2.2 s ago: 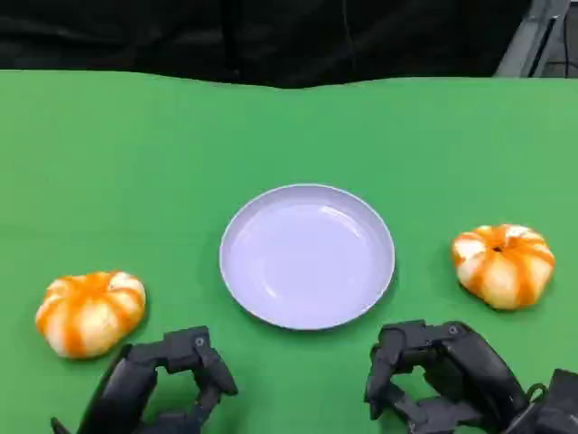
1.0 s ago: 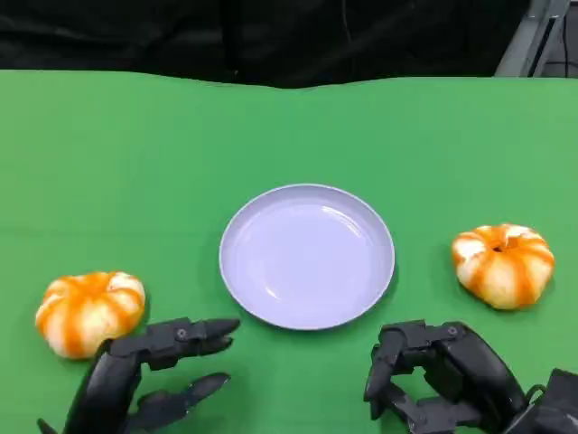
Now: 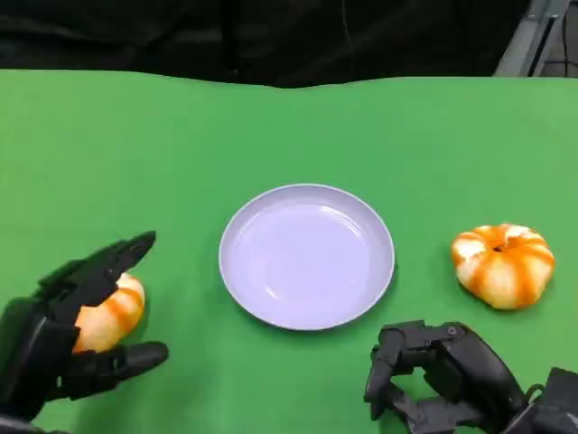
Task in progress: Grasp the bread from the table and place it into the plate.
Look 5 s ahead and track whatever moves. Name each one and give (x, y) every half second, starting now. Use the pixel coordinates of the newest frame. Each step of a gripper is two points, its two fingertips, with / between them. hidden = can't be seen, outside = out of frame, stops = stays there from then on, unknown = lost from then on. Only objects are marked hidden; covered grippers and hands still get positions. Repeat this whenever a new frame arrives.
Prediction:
orange striped bread roll: (90, 314) (90, 314) (90, 314) (91, 312) (95, 307) (100, 303) (102, 302) (106, 298) (111, 290) (132, 259) (185, 231)
left gripper: (166, 351)/(154, 235) (146, 359)/(136, 256) (127, 364)/(117, 272) (114, 359)/(101, 276) (113, 347)/(101, 273) (115, 340)/(109, 271) (114, 338)/(114, 275) (117, 336)/(119, 279) (123, 333)/(126, 280) (139, 308)/(145, 253) (189, 283)/(198, 227)
right gripper: (385, 390)/(368, 401) (385, 389)/(367, 399) (384, 389)/(367, 399) (384, 389)/(367, 400) (384, 388)/(367, 399) (383, 387)/(366, 397) (383, 387)/(366, 397) (383, 387)/(365, 397) (383, 387)/(365, 397) (381, 385)/(363, 395) (378, 381)/(359, 392)

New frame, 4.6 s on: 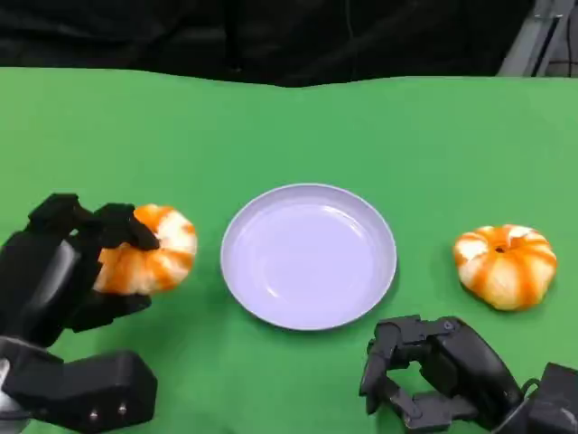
orange striped bread roll: (144, 250) (195, 226) (248, 214) (276, 219) (295, 229) (299, 237) (310, 235) (300, 251) (287, 268) stops
left gripper: (149, 301)/(157, 245) (199, 278)/(208, 222) (248, 265)/(260, 210) (275, 267)/(289, 214) (293, 274)/(310, 222) (294, 280)/(316, 226) (309, 273)/(321, 193) (315, 260)/(322, 170) (315, 250)/(319, 157) (284, 220)/(277, 129) (244, 224)/(234, 138)
right gripper: (380, 384)/(362, 394) (377, 381)/(359, 392) (375, 380)/(356, 390) (373, 379)/(353, 389) (371, 378)/(351, 389) (370, 379)/(350, 390) (370, 379)/(350, 390) (369, 379)/(349, 390) (368, 379)/(348, 390) (370, 380)/(349, 391) (371, 383)/(351, 394)

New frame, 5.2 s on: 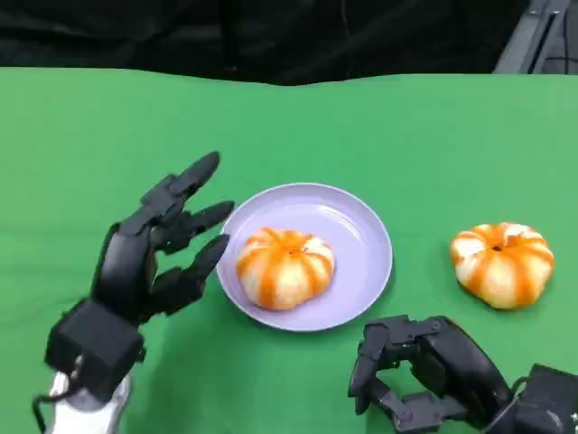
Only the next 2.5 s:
left gripper: (227, 236)/(218, 154) (201, 269)/(192, 190) (194, 327)/(191, 249) (199, 348)/(202, 272) (208, 368)/(221, 323) (217, 388)/(239, 374)

